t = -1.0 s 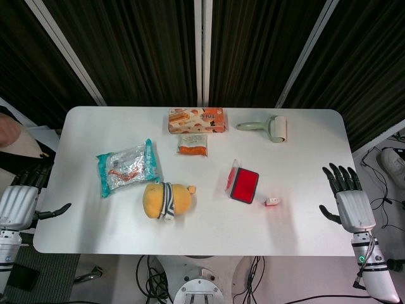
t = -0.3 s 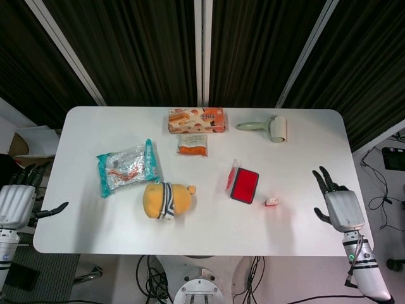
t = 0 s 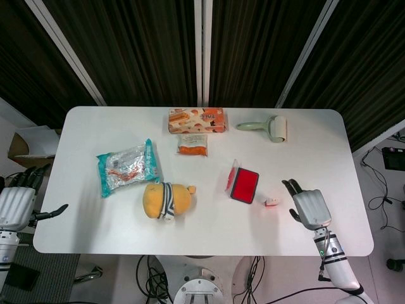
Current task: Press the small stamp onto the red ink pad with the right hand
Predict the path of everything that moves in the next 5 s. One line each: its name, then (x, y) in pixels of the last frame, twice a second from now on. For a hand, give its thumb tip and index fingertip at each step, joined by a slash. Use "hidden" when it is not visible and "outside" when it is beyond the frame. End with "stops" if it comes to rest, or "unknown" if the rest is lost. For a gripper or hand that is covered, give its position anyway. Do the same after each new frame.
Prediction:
small white and red stamp: (271, 202) (271, 202) (271, 202) (271, 202) (270, 202) (268, 193) (248, 184) (246, 187) (249, 188) (267, 199) (271, 201)
right robot hand: (290, 210)/(282, 181) (278, 210)/(270, 186) (273, 208)/(268, 191) (272, 207)/(267, 193) (271, 205)/(267, 196) (268, 196)/(266, 186) (249, 187)/(244, 179) (247, 190)/(242, 181) (250, 191)/(246, 183) (267, 203)/(264, 194) (272, 205)/(269, 195)
human hand: outside outside outside outside outside outside (1, 172)/(5, 175) (26, 143)/(32, 143) (33, 132)/(37, 133) (31, 138)/(36, 139) (31, 141)/(36, 141)

